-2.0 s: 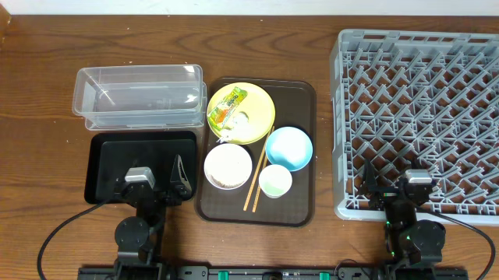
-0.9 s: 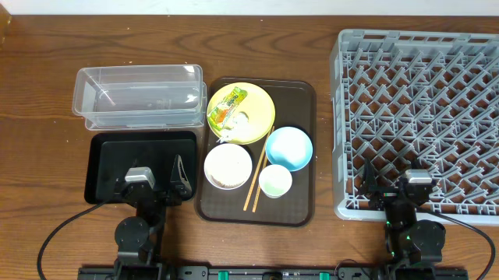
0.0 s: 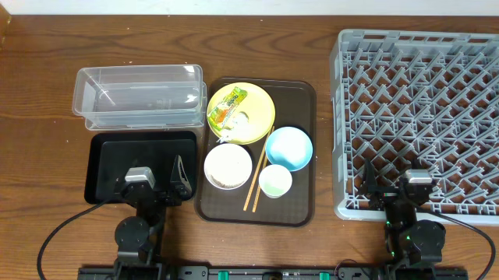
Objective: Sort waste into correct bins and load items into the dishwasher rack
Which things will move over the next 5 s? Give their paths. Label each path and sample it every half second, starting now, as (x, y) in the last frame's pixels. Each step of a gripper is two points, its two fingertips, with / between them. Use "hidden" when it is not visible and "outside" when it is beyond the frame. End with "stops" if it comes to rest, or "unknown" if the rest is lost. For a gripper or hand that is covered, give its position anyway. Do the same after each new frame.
crumpled white tissue: (234, 127) (234, 127) (234, 127) (234, 127) (234, 127) hidden hidden hidden hidden hidden (177, 91)
robot's left gripper: (139, 160)/(178, 157) (139, 160)/(178, 155) (152, 151)/(191, 147) (157, 126)/(196, 122) (203, 92)/(238, 96) (235, 118)/(258, 124) (243, 125)/(248, 126) (241, 107)/(242, 107) (160, 75)/(180, 74) (187, 77)/(211, 80) (225, 94)/(247, 106)
robot's right gripper: (367, 158)/(410, 158) (383, 154)/(427, 161) (382, 139)/(427, 146) (374, 132)/(418, 137) stops

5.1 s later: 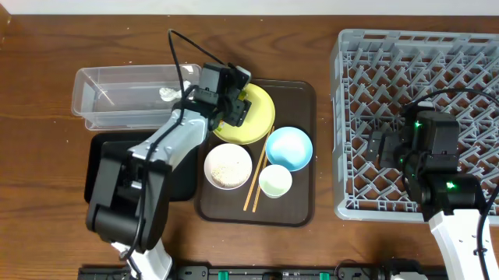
green and orange snack wrapper: (227, 107) (227, 107) (226, 110) hidden hidden (169, 100) (169, 102) stops
robot's left gripper: (225, 93)/(246, 105) (222, 100)/(241, 110) (228, 113)/(231, 115) (223, 86)/(226, 88) (157, 78)/(159, 76) (149, 93)/(162, 73) (159, 103)/(186, 84) (222, 136)/(251, 136) (239, 156)/(256, 156) (245, 161)/(252, 161) (245, 162)/(246, 162)

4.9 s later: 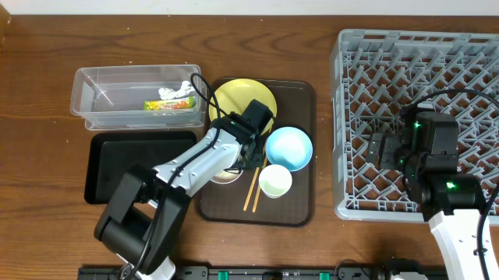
white bowl: (224, 162) (219, 157) (182, 146) (168, 155) (165, 152) (165, 150) (166, 149) (166, 148) (166, 149) (163, 145) (178, 145)
leftover rice: (224, 169) (219, 164) (181, 154) (161, 164) (157, 172) stops
robot's left gripper: (246, 161)/(247, 161) (244, 154)/(245, 154) (203, 138)/(204, 138) (176, 143)/(177, 143) (161, 137)/(161, 137) (160, 134)/(160, 133) (160, 136)/(160, 135) (159, 132)/(159, 132) (159, 132)/(158, 132) (158, 132)/(157, 131) (184, 135)/(184, 135)

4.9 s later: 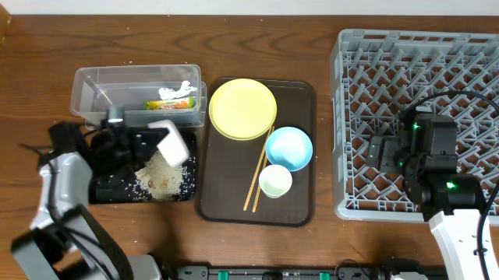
white bowl: (168, 142) (218, 157) (229, 168) (232, 165) stops
pale green cup: (275, 181) (275, 181) (275, 181) (275, 181) (275, 181) (275, 182) (272, 172) (271, 104) (293, 105) (300, 109) (301, 111)
robot's left gripper: (169, 131)/(169, 131) (240, 158)/(240, 158) (242, 168)/(254, 173) (242, 149)/(261, 157) (250, 167)/(266, 173) (262, 178)/(270, 182) (258, 179)/(259, 179) (259, 97)/(259, 97) (281, 109)/(281, 108) (287, 117)/(287, 117) (287, 118)/(287, 118)
robot's right gripper: (371, 141)/(414, 146) (371, 141)/(414, 146) (371, 141)/(414, 146) (371, 141)/(414, 146) (371, 142)/(414, 146) (371, 142)/(414, 147) (371, 139)/(415, 143) (340, 126)/(377, 119) (303, 132)/(323, 107) (301, 132)/(310, 100) (302, 128)/(309, 105)

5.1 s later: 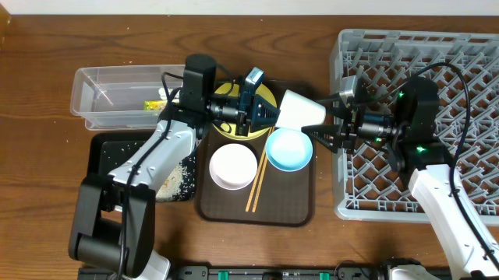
pale green cup: (301, 111) (332, 114) (363, 117) (401, 134) (424, 160) (431, 169) (428, 168) (428, 168) (428, 168) hidden hidden
light blue bowl: (288, 149) (288, 149) (288, 149) (288, 149) (288, 149) (288, 149) (288, 149) (288, 149) (288, 149) (299, 122) (313, 87)
robot's left gripper: (287, 118)/(287, 118) (283, 118)/(288, 112) (238, 129)/(252, 124) (190, 127)/(212, 123) (186, 127)/(209, 123) (184, 130)/(210, 126) (184, 136)/(209, 132) (171, 155)/(198, 150) (164, 157)/(191, 150) stops
robot's right gripper: (302, 128)/(309, 106) (304, 125)/(312, 110) (347, 120)/(365, 117) (423, 151)/(448, 160) (433, 162)/(457, 173) (413, 161)/(452, 180) (420, 114)/(457, 130) (321, 111)/(349, 101) (298, 134)/(312, 129) (308, 138)/(308, 138) (356, 61)/(356, 61)

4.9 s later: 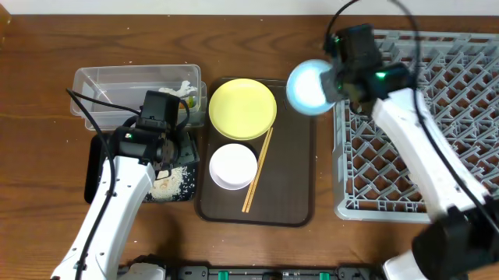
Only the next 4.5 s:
white bowl: (233, 166) (233, 166) (233, 166) (233, 166) (233, 166) (233, 166) (233, 166) (233, 166) (242, 151) (255, 131)
light blue bowl: (313, 87) hidden (403, 44) (384, 53) (369, 66) hidden (357, 79) stops
robot's left gripper: (164, 157)/(191, 150) (164, 157)/(191, 149) (164, 157)/(191, 150) (164, 157)/(191, 149) (164, 157)/(191, 149) (163, 157)/(190, 149) (122, 171)/(145, 153) stops
robot's right gripper: (339, 76)/(339, 76) (419, 37)/(419, 37) (414, 47)/(414, 47) (394, 55)/(394, 55) (375, 76)/(383, 75) (353, 70)/(379, 69) (276, 105)/(298, 99) (243, 152)/(261, 144) (251, 156)/(254, 154) (297, 99)/(297, 99)

